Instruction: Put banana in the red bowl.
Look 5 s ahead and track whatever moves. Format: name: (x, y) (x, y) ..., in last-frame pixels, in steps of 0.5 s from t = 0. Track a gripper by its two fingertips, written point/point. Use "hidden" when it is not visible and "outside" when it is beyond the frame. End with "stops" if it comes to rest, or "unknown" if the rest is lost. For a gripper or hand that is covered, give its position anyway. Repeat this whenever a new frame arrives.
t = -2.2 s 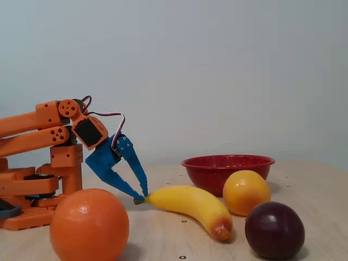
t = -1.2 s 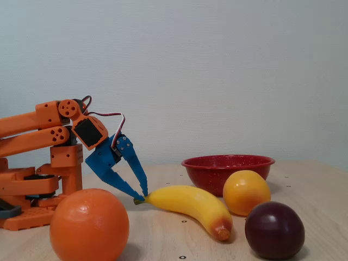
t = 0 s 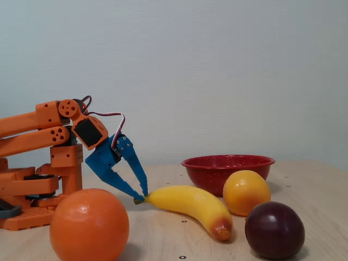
gripper: (140, 210)/(140, 209) (132, 204)/(132, 204) (135, 159)/(135, 159) (125, 163)/(145, 159) (154, 184)/(181, 178) (157, 197)/(190, 190) (173, 205)/(205, 198) (179, 210)/(210, 202) (175, 223)/(206, 215) (178, 225)/(199, 220) (182, 223)/(199, 219)

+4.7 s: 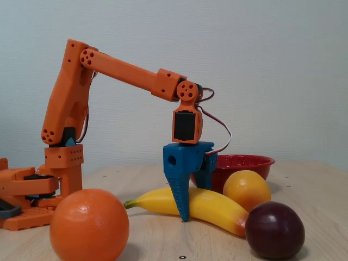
yellow banana: (195, 207) (192, 207) (185, 198) (171, 158) (188, 138) (205, 123) (220, 134) (228, 142) (224, 145) (233, 155) (239, 158)
gripper: (182, 226)/(199, 221) (180, 222)/(197, 217) (171, 210)/(190, 207) (162, 171)/(180, 169) (177, 155)/(193, 151) (200, 136)/(210, 131) (216, 150)/(223, 144) (224, 155)/(229, 149) (218, 159)/(223, 154) (218, 160)/(224, 152) (221, 152)/(221, 151)

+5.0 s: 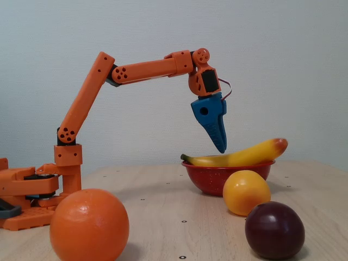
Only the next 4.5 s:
gripper: (221, 152)/(221, 151) (221, 120)/(221, 120) (198, 105)/(198, 105) (171, 114)/(171, 114) (145, 160)/(145, 160) (137, 196)/(137, 196) (131, 207)/(131, 207) (129, 212)/(129, 212) stops

